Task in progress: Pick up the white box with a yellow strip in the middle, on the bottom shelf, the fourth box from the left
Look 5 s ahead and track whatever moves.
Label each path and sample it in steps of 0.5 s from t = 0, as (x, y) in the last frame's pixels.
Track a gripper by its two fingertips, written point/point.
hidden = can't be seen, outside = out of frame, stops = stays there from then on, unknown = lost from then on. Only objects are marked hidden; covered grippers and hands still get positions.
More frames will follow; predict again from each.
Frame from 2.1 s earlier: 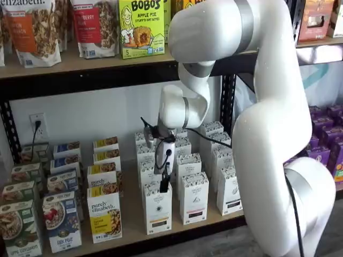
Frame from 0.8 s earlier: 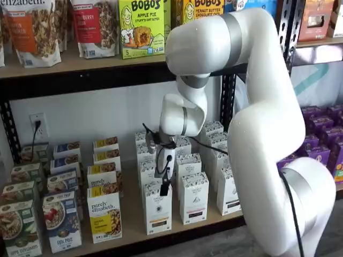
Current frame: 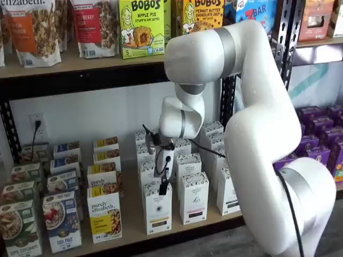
gripper: (163, 192)/(158, 177) (163, 192)/(158, 177) (164, 192)/(159, 177) (165, 193)/(160, 179) (165, 196)/(160, 181) (166, 198)/(161, 183) (165, 199)/(160, 184) (165, 200)/(160, 185) (164, 201)/(160, 189) stops

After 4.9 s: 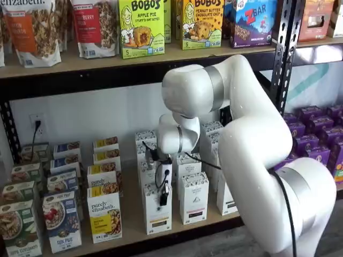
white box with yellow strip: (158, 208) (158, 208) (159, 208) (159, 209) (159, 212) (160, 214) (162, 217) (163, 219) (165, 221) (168, 224) (169, 226)
gripper: (163, 202)/(159, 189) (163, 200)/(160, 191) (163, 200)/(160, 191) (163, 200)/(161, 193) (163, 202)/(161, 195) (165, 205)/(163, 197) (167, 206)/(164, 199) (168, 209)/(165, 201) (170, 210)/(167, 202) (174, 212)/(171, 204) (176, 214)/(173, 205)

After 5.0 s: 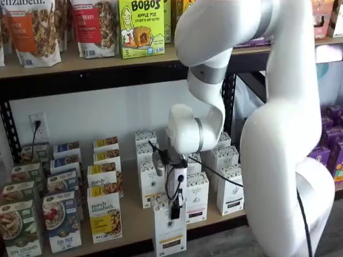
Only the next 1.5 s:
white box with yellow strip: (169, 226) (171, 220) (173, 213) (175, 207)
gripper: (176, 214)/(173, 205) (176, 211)/(173, 201) (180, 203)/(176, 194) (183, 193)/(179, 184)

